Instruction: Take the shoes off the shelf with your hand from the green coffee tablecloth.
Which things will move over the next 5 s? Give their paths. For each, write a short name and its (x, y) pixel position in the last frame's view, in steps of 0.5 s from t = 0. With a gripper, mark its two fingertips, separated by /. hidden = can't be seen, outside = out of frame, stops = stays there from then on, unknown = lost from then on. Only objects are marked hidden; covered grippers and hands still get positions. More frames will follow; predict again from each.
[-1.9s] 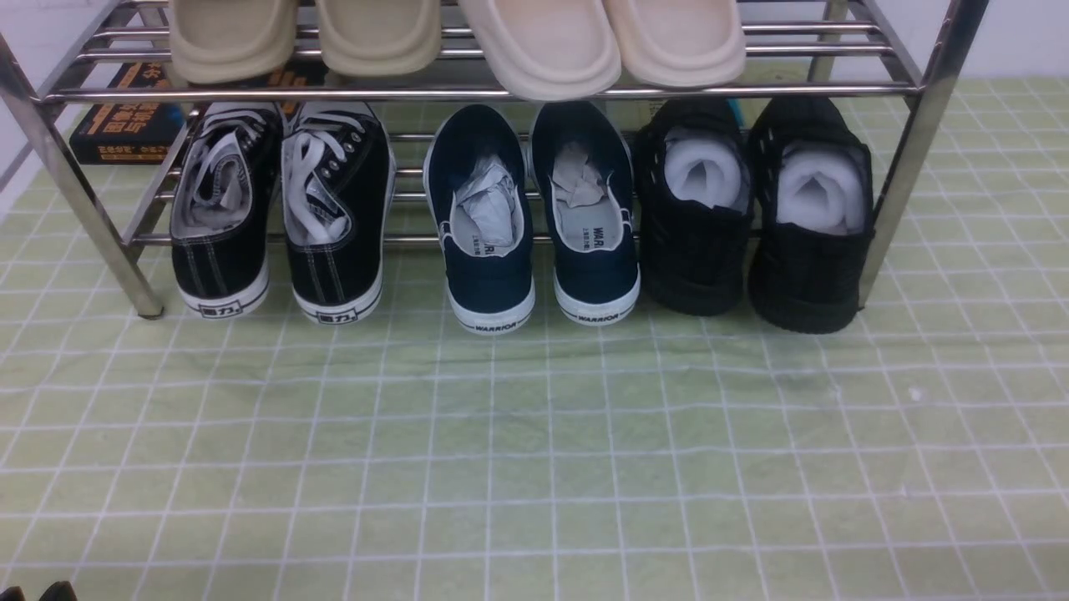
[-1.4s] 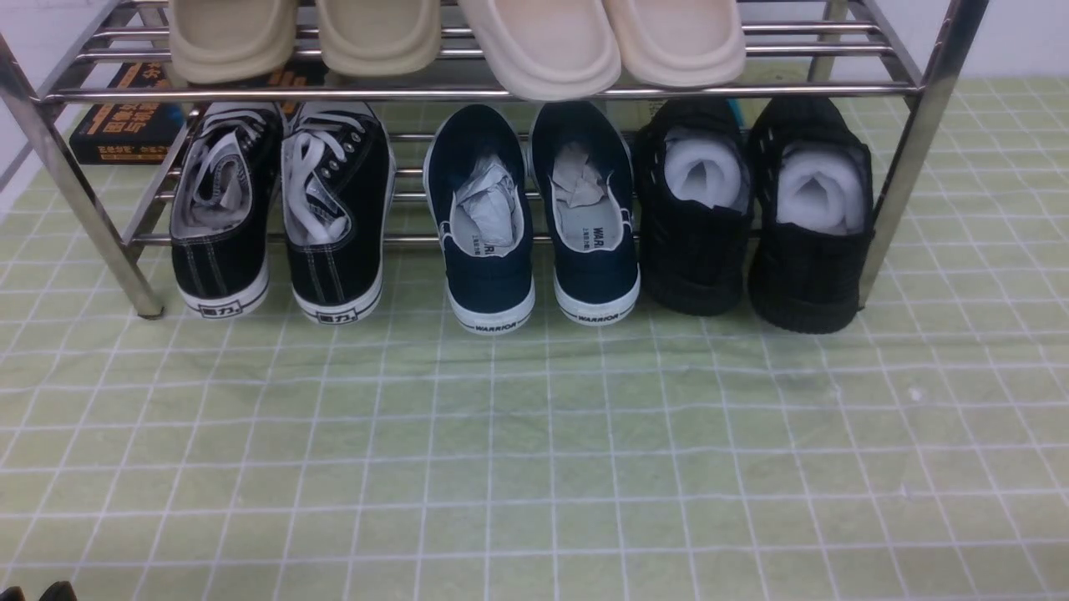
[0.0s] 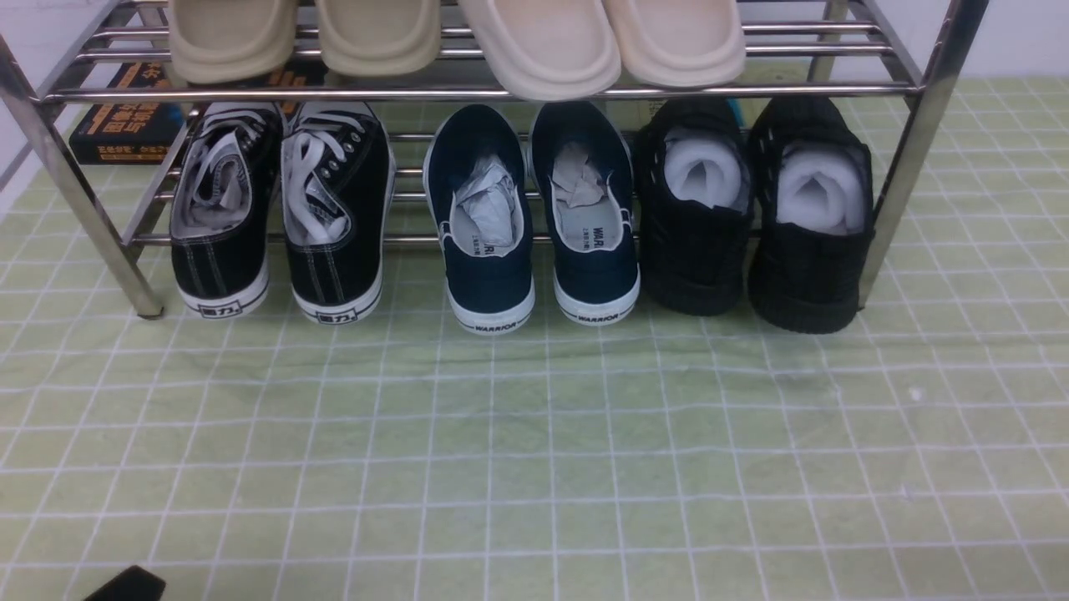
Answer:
black lace-up canvas sneaker: (225, 204) (225, 204) (225, 204) (225, 204) (224, 206) (223, 208) (206, 215) (124, 238) (106, 331) (236, 418) (347, 488)
robot's left gripper: outside/(142, 586) (84, 538)/(85, 536) outside (128, 206)/(184, 196) (206, 198)/(261, 194) (212, 227)/(265, 227) (235, 253)/(238, 253) (101, 228)/(104, 228) (129, 347)/(133, 346) (299, 545)/(302, 546) (401, 519)/(404, 520)

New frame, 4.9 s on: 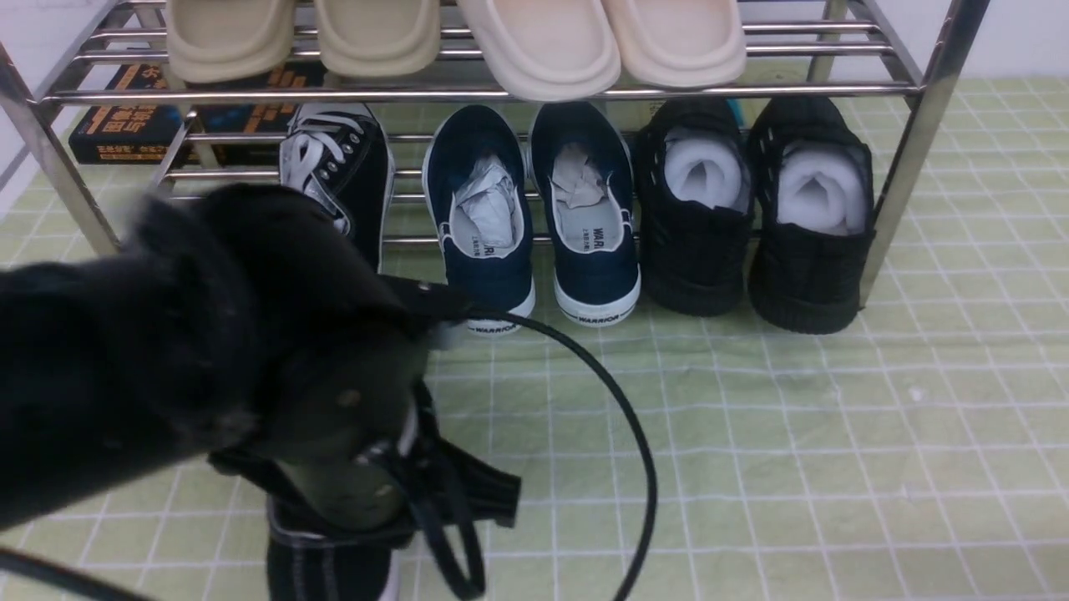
black lace-up canvas sneaker: (341, 487) (373, 491) (391, 492) stops
black lace-up canvas sneaker: (336, 207) (336, 207) (336, 207) (336, 207) (336, 207) (336, 209) (332, 217) (224, 299) (394, 484) (534, 490) (578, 513)
robot's left gripper: (382, 515)/(385, 516) (435, 530)/(437, 531) (435, 526)/(481, 533) (245, 246)/(261, 247) (197, 238)/(210, 235) (258, 242)/(312, 230) (288, 254)/(290, 254) (142, 294)/(143, 293) (279, 502)/(281, 501) (469, 526)/(472, 525) (537, 535)/(540, 534)

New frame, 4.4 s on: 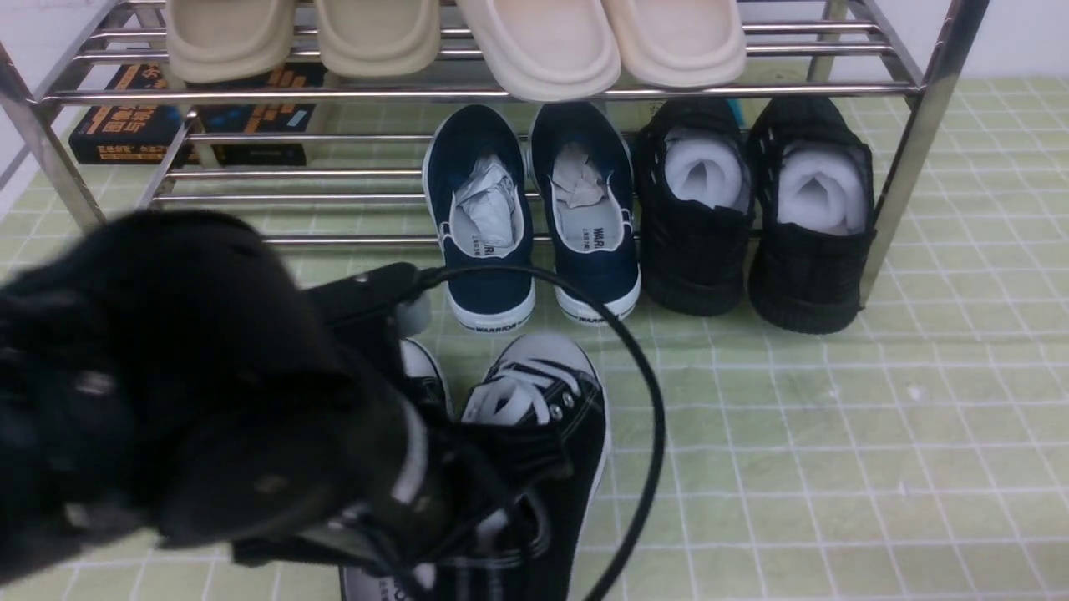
black lace-up canvas sneaker: (523, 484) (578, 514) (579, 510) (579, 506) stops
robot's left gripper: (443, 524)/(445, 523) (530, 541)/(534, 539) (554, 511)/(559, 509) (515, 461)/(521, 459) (547, 509)/(558, 505) (528, 529)/(586, 527) (286, 202)/(287, 202) outside (163, 479)/(165, 479) (135, 479)/(139, 481) (25, 569)/(32, 568)

